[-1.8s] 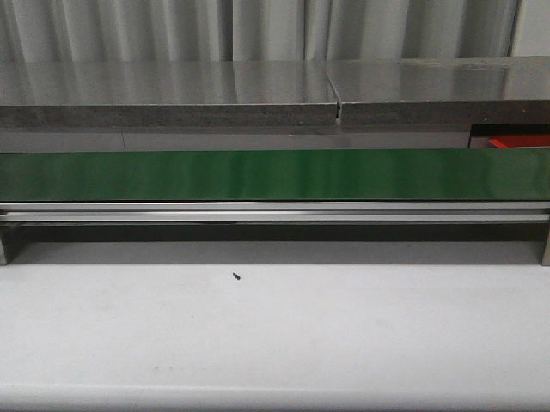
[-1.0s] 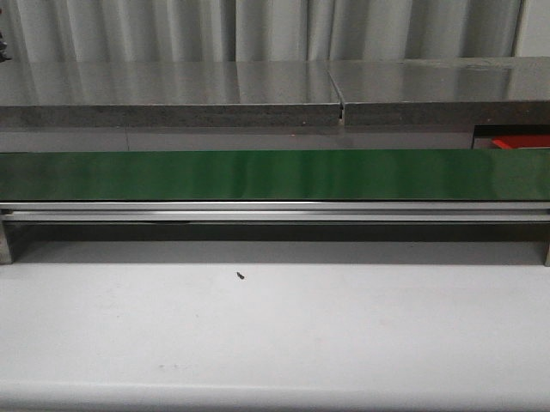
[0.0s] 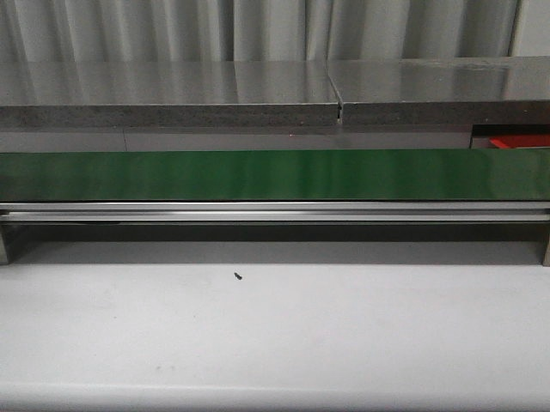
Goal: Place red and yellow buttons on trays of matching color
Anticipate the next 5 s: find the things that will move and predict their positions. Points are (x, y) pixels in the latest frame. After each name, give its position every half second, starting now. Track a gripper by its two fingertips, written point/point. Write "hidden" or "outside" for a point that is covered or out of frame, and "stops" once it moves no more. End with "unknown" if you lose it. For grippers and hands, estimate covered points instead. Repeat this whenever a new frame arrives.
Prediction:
red mushroom push button: hidden (0, 165) (12, 161) (33, 153) (56, 148) (87, 148) (120, 147) (151, 147) (189, 147) (220, 147) (252, 147)
yellow mushroom push button: hidden hidden hidden hidden hidden hidden hidden hidden hidden (2, 74) (3, 139)

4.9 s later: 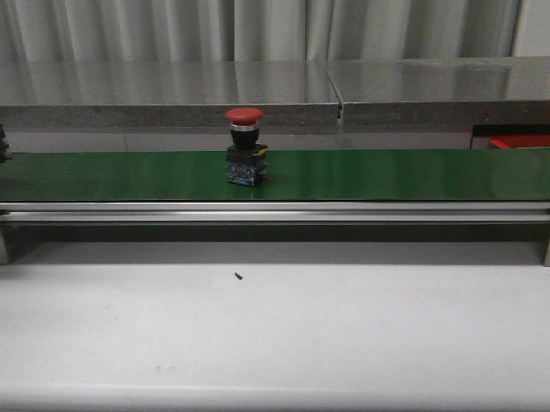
red mushroom push button: (246, 147) (276, 146) (307, 146) (340, 146) (374, 146) (405, 145) (438, 145) (468, 125) hidden hidden hidden
yellow mushroom push button: (2, 138) (7, 144) (22, 147) (51, 146) (82, 146) (111, 146) (142, 145) (174, 145) (206, 145) (238, 145) (269, 145)
robot's right gripper: outside outside outside outside outside outside (459, 125)/(514, 129) (458, 144)/(486, 144) outside outside outside

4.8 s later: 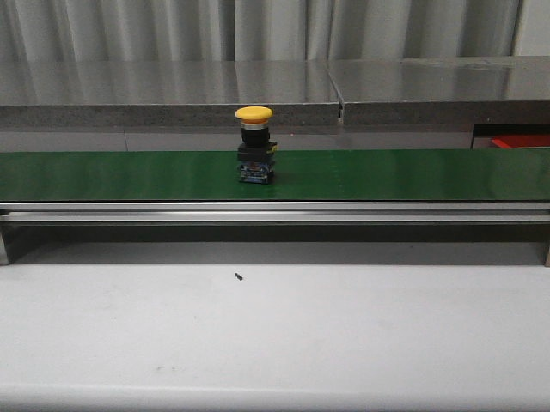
yellow mushroom push button: (256, 145) (288, 145) (321, 144) (349, 144) (382, 144) (417, 143) (453, 143) (486, 143) (512, 144) hidden hidden
robot's right gripper: outside outside outside outside outside outside (528, 100)/outside (480, 123)/(534, 125) (510, 118)/(540, 122) outside outside

